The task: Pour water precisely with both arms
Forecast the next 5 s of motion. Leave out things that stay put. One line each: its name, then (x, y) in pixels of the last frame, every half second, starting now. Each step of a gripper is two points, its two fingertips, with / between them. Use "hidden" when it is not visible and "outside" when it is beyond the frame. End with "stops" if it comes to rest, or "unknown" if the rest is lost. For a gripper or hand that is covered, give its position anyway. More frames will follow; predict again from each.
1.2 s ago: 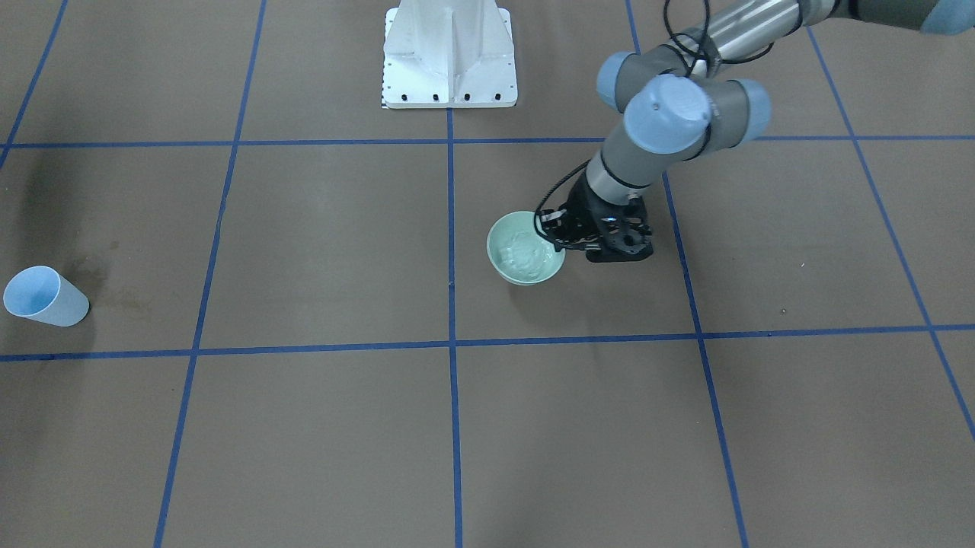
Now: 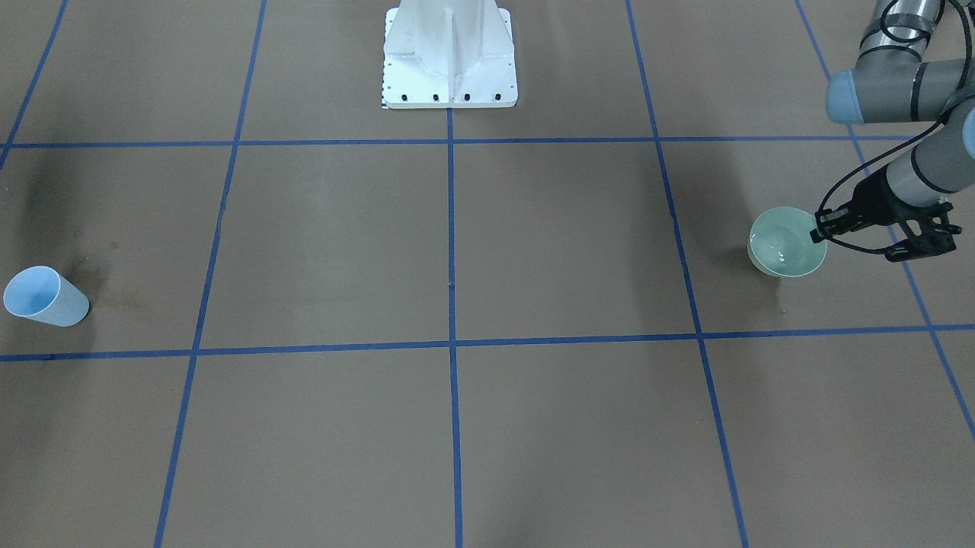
light green bowl with water: (786, 242) (800, 248) stops
robot's left gripper: (814, 239)/(813, 240) (827, 243)/(826, 244) (853, 242)/(830, 246) (930, 237)/(882, 238) outside/(943, 222) outside outside outside outside stops

